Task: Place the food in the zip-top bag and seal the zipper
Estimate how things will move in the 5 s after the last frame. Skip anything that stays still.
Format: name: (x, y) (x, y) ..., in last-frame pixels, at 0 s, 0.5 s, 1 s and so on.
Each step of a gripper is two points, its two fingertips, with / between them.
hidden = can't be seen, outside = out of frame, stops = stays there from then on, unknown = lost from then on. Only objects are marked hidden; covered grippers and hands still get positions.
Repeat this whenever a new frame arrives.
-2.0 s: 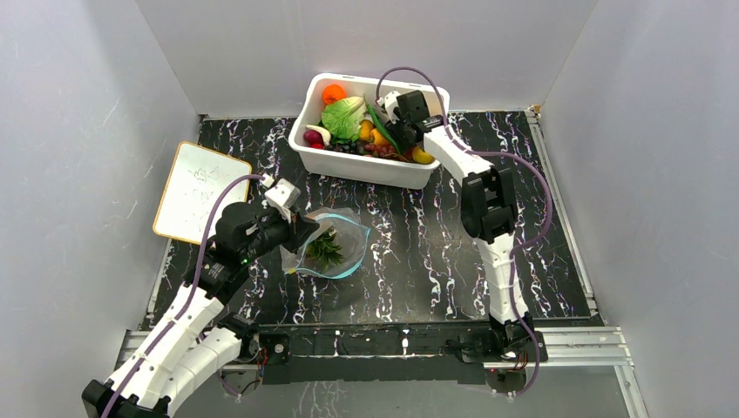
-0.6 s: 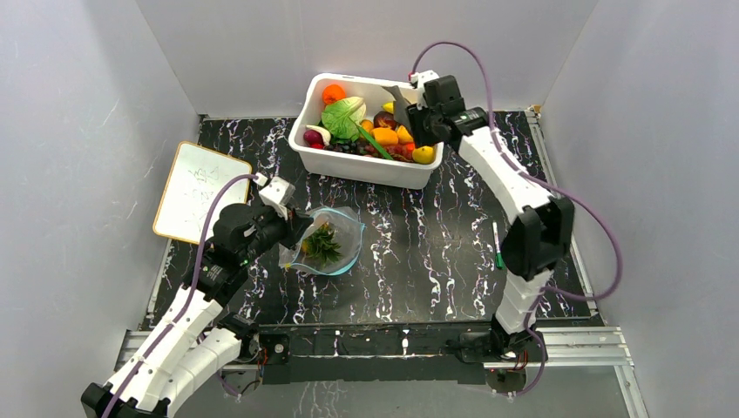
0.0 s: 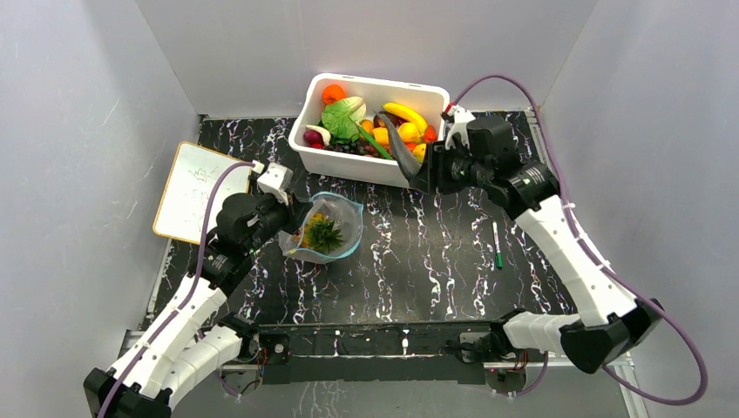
clear zip-top bag with blue zipper: (322, 227) (323, 222) (325, 228) (328, 236) (330, 244) (327, 246) (323, 244) (325, 239) (328, 240) stops
toy pineapple: (320, 233) (322, 228) (327, 230) (328, 239) (329, 248) (327, 245) (327, 242) (328, 237) (332, 235) stops
grey toy fish: (402, 154) (390, 207) (370, 249) (356, 252) (343, 242) (335, 247) (332, 248) (331, 249) (333, 251) (333, 254) (331, 248)
robot's left gripper: (310, 201)/(311, 202) (311, 193)/(312, 194) (319, 200)/(320, 200) (329, 210)/(330, 211) (330, 210)/(330, 211) (329, 212)/(330, 213) (329, 210)/(329, 211) (330, 213)/(330, 213) (326, 212)/(327, 212) stops
robot's right gripper: (412, 183)/(425, 180) (405, 234)/(415, 231) (389, 275)/(398, 270) (373, 260)/(386, 256) (350, 257)/(363, 251) (343, 258)/(356, 252) (335, 256)/(347, 249) (329, 253)/(343, 245) (333, 250)/(352, 240) (359, 252)/(377, 252) (364, 260)/(375, 259)

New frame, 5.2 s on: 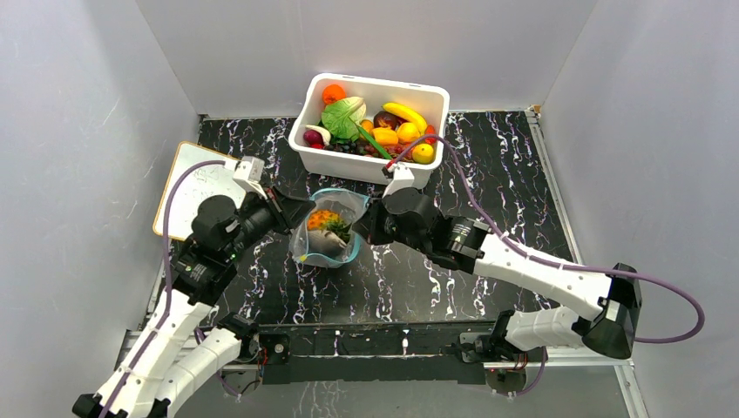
clear zip-top bag with blue zipper: (328, 227) (322, 235) (321, 242) (323, 247) (324, 251) stops
toy pineapple: (328, 224) (319, 232) (314, 239) (319, 243) (325, 247) stops
grey toy fish: (329, 239) (331, 243) (336, 246) (337, 256) (335, 266) stops
robot's left gripper: (314, 201)/(315, 201) (308, 210)/(309, 211) (320, 222)/(321, 223) (324, 226)/(325, 227) (327, 230)/(327, 230) (328, 231)/(328, 232) (327, 231)/(328, 232) stops
robot's right gripper: (354, 226)/(356, 225) (344, 221)/(346, 221) (350, 218)/(354, 217) (363, 188)/(380, 181) (388, 142)/(409, 136) (401, 149)/(425, 145) (407, 156)/(433, 152) (413, 155)/(430, 152) (415, 136)/(427, 135) (409, 138)/(431, 135) (410, 150)/(434, 146)

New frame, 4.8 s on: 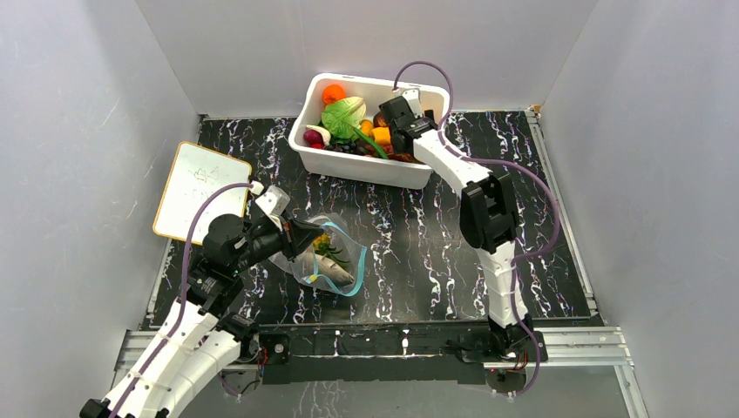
clear zip-top bag with blue zipper: (322, 255) (322, 255) (322, 255) (323, 255) (327, 250) (329, 243) (329, 238) (330, 237) (326, 239) (334, 244) (330, 244)
toy pineapple: (326, 247) (326, 247) (326, 247) (326, 245) (329, 240) (331, 235) (331, 231) (331, 231) (327, 229) (322, 243) (318, 243)
grey toy fish: (331, 270) (331, 270) (331, 270) (332, 269) (338, 263) (336, 258) stops
yellow toy mango: hidden hidden hidden hidden hidden (407, 175) (392, 201) (371, 221) (349, 237) (346, 230) (342, 228)
robot's left gripper: (323, 228)/(323, 228) (323, 228)/(323, 229) (323, 228)/(323, 229) (323, 226)/(324, 227) (321, 214)/(322, 215) (322, 206)/(323, 206) (322, 202)/(323, 202) (322, 201)/(323, 201) (324, 205)/(324, 205) (326, 210)/(327, 210) (326, 211)/(327, 212)
robot's right gripper: (410, 146)/(433, 143) (410, 151)/(433, 147) (415, 148)/(431, 145) (415, 135)/(433, 133) (416, 143)/(435, 141) (411, 178)/(428, 175) (403, 210)/(412, 203) (376, 226)/(384, 220) (348, 238)/(362, 231) (345, 229)/(360, 220) (341, 231)/(358, 220)

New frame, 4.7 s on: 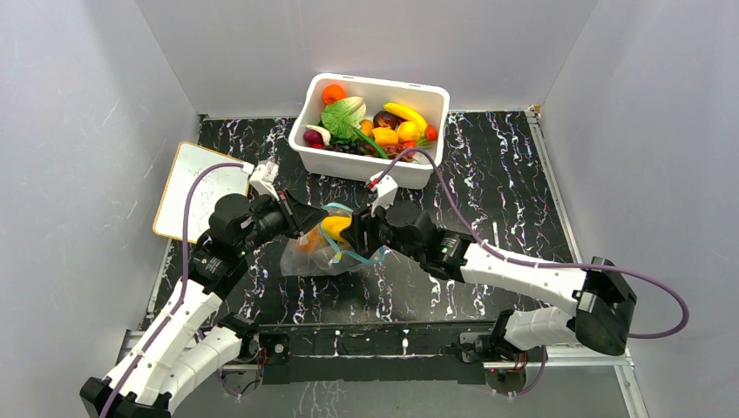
clear zip-top bag with blue zipper: (329, 242) (331, 245) (332, 249) (332, 255) (329, 259) stops
toy pineapple: (318, 241) (319, 245) (321, 248) stops
grey toy fish: (338, 255) (341, 257) (344, 261) (348, 268) (344, 276) stops
yellow toy mango: (343, 229) (341, 227) (342, 230) (345, 238) stops
robot's left gripper: (327, 210)/(327, 210) (325, 211)/(326, 211) (322, 213)/(323, 213) (326, 226)/(327, 227) (329, 237)/(330, 238) (329, 240)/(330, 241) (328, 240)/(329, 240) (328, 239)/(329, 240) (328, 239)/(329, 240) stops
robot's right gripper: (342, 230)/(357, 222) (341, 232)/(361, 219) (340, 228)/(361, 212) (357, 167)/(380, 156) (393, 138)/(411, 132) (409, 136)/(421, 131) (419, 134)/(432, 128) (423, 138)/(436, 132) (426, 133)/(435, 129) (424, 127)/(433, 123) (424, 144)/(435, 141)

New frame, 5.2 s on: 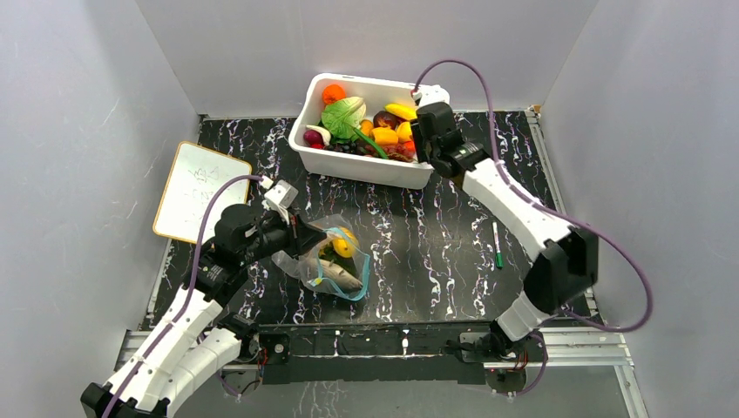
clear zip-top bag with blue zipper: (324, 257) (326, 246) (329, 235) (329, 235) (329, 237) (329, 239) (329, 242) (331, 246) stops
toy pineapple: (323, 249) (320, 238) (318, 230) (318, 231) (317, 233) (317, 237) (316, 239) (322, 242) stops
grey toy fish: (338, 275) (339, 259) (344, 248) (343, 249) (343, 251) (344, 253) (345, 255) (348, 258) (343, 269) stops
yellow toy mango: (343, 241) (338, 229) (340, 220) (341, 220) (339, 222) (337, 224) (337, 223) (339, 228) stops
orange-red toy carrot: hidden (411, 170) (391, 209) (372, 226) (354, 234) (335, 240) (327, 245) (329, 249) (326, 259) stops
robot's left gripper: (325, 232)/(326, 233) (322, 212)/(323, 212) (323, 198)/(324, 198) (324, 198)/(325, 198) (325, 200)/(326, 200) (326, 203)/(327, 203) (325, 207)/(326, 207) (323, 211)/(324, 212) (328, 224)/(329, 224) (330, 231)/(330, 232) (328, 230)/(329, 231)
robot's right gripper: (425, 147)/(436, 144) (421, 173)/(432, 170) (408, 214)/(415, 209) (391, 225)/(397, 221) (356, 243)/(365, 238) (335, 238)/(343, 233) (332, 244)/(348, 234) (341, 224)/(360, 213) (372, 168)/(393, 160) (390, 131)/(410, 126) (370, 136)/(385, 130)

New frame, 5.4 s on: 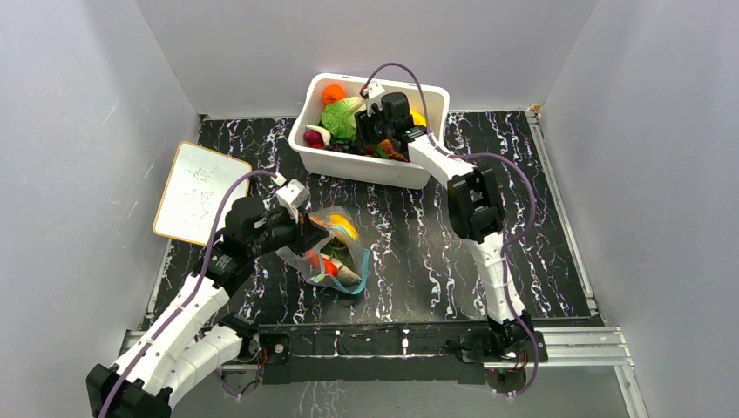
grey toy fish: (341, 270) (339, 270) (339, 270) (339, 270) (339, 270) (340, 265) (342, 259) (344, 255) (346, 249) (347, 261) (347, 260)
orange-red toy carrot: (323, 263) (323, 263) (323, 263) (323, 263) (323, 262) (322, 257) (319, 251) (321, 248) (324, 244) (327, 252) (325, 257)
long green chili pepper: (371, 140) (373, 137) (374, 137) (376, 138) (382, 136) (394, 130) (405, 148) (407, 194) (400, 247) (384, 256) (371, 253)
robot's left gripper: (328, 231)/(328, 231) (328, 231)/(328, 231) (327, 230)/(327, 230) (326, 230)/(327, 230) (326, 229)/(327, 230) (329, 222)/(329, 223) (329, 215)/(330, 215) (328, 206)/(328, 206) (328, 200)/(329, 201) (331, 213)/(332, 213) (335, 221)/(336, 221)
robot's right gripper: (358, 135)/(369, 129) (361, 128)/(364, 126) (360, 129)/(367, 124) (364, 134)/(369, 130) (367, 133)/(370, 130) (375, 107)/(378, 104) (379, 126)/(383, 123) (373, 186)/(376, 184) (362, 245)/(366, 245) (353, 246)/(356, 246) (345, 234)/(350, 236)

